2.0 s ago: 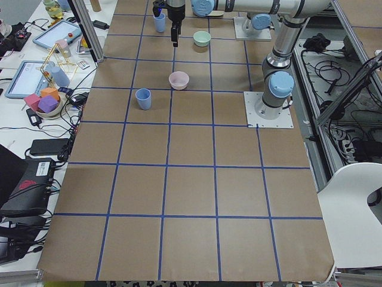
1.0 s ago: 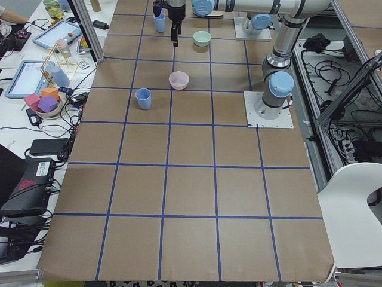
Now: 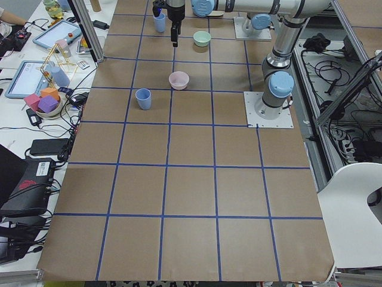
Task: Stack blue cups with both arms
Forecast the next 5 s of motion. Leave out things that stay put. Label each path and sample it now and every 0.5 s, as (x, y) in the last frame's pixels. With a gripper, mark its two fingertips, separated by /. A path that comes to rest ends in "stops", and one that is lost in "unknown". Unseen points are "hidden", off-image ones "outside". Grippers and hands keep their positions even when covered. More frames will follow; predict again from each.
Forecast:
blue cup: (143, 99) (143, 99) (143, 99) (143, 99) (143, 99) (143, 99) (143, 99) (143, 99) (144, 93) (145, 81) (145, 68)
blue cup: (159, 23) (159, 23) (159, 23) (159, 23) hidden hidden hidden hidden (165, 7) hidden hidden
right gripper: (175, 47)/(175, 42) (175, 47)/(175, 42) (174, 47)/(174, 43) (173, 48)/(173, 44) (166, 55)/(167, 50) (160, 61)/(160, 56) (152, 71)/(153, 66) (144, 86)/(145, 80) (140, 88)/(141, 83) (143, 75)/(143, 70) (146, 61)/(146, 58)

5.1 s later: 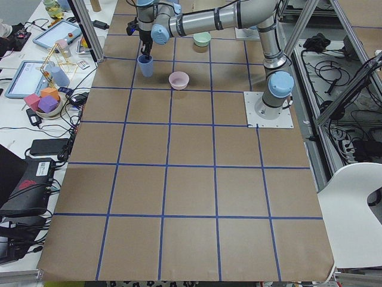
blue cup: (146, 66) (156, 56) (167, 50) stops
blue cup: hidden hidden hidden hidden hidden hidden (169, 19) (169, 25) (168, 31) (166, 35) (164, 38)
right gripper: (146, 58)/(146, 56) (157, 49)/(157, 47) (168, 44)/(168, 41) (165, 46)/(165, 43) (165, 41)/(165, 38) (165, 36)/(165, 31) (174, 43)/(174, 38) (177, 46)/(177, 42) stops
left gripper: outside outside outside outside outside outside (169, 14)/(169, 12) (170, 20)/(170, 17) (169, 27)/(169, 24) (167, 30)/(167, 28) outside

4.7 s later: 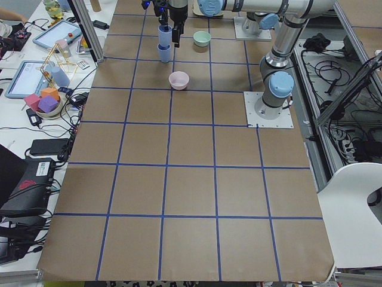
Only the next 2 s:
blue cup: (165, 36) (164, 39) (164, 42) stops

